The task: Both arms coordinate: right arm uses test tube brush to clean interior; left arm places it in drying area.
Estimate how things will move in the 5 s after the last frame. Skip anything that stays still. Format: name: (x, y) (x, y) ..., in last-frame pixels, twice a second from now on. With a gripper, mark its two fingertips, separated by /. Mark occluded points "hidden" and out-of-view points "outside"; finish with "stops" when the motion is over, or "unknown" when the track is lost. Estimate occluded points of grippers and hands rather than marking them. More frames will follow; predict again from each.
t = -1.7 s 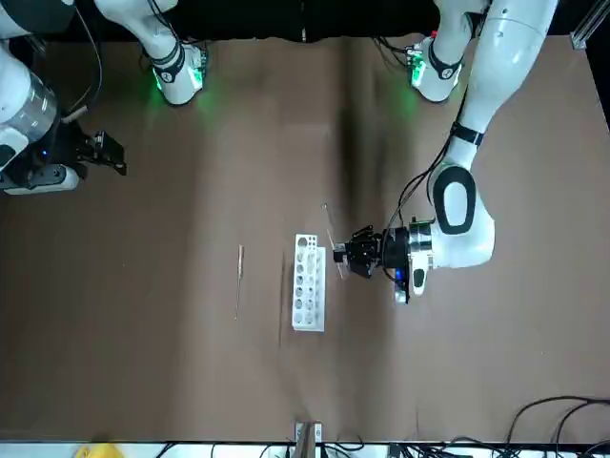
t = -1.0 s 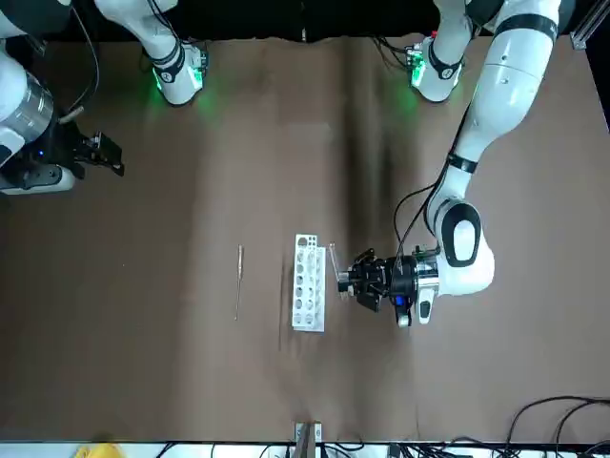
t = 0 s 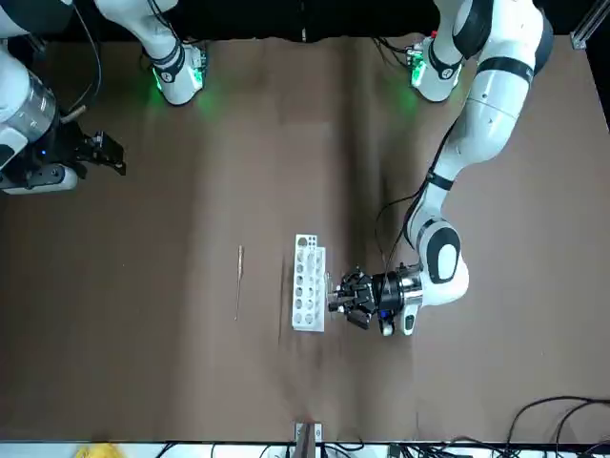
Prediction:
clear glass test tube: (329, 295) (326, 300) (324, 305) (320, 304) (320, 303) (320, 302) (320, 302) (321, 303) (322, 307) stops
right gripper: (328, 298)/(329, 307) (325, 303)/(326, 312) (322, 308)/(323, 318) (319, 306)/(319, 314) (318, 305)/(318, 313) (318, 304)/(318, 312) (317, 303)/(317, 311) (318, 306)/(318, 314) (320, 311)/(320, 319) stops

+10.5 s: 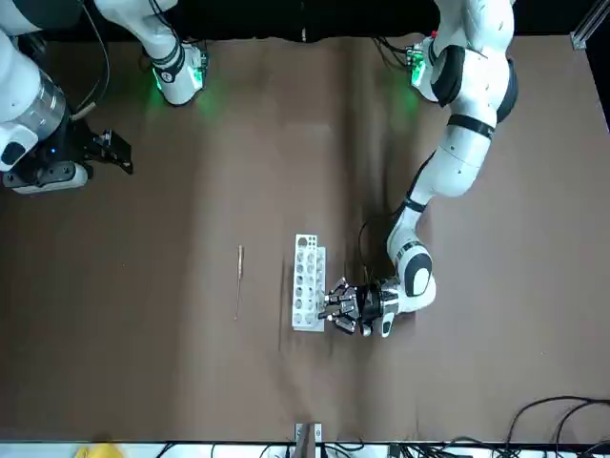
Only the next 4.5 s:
right gripper: (318, 308)/(318, 317) (318, 307)/(318, 316) (318, 302)/(320, 320) (318, 295)/(322, 324) (319, 290)/(324, 329) (328, 293)/(333, 336) (364, 281)/(363, 322) (415, 261)/(414, 292) (470, 240)/(470, 259) (520, 219)/(523, 228)

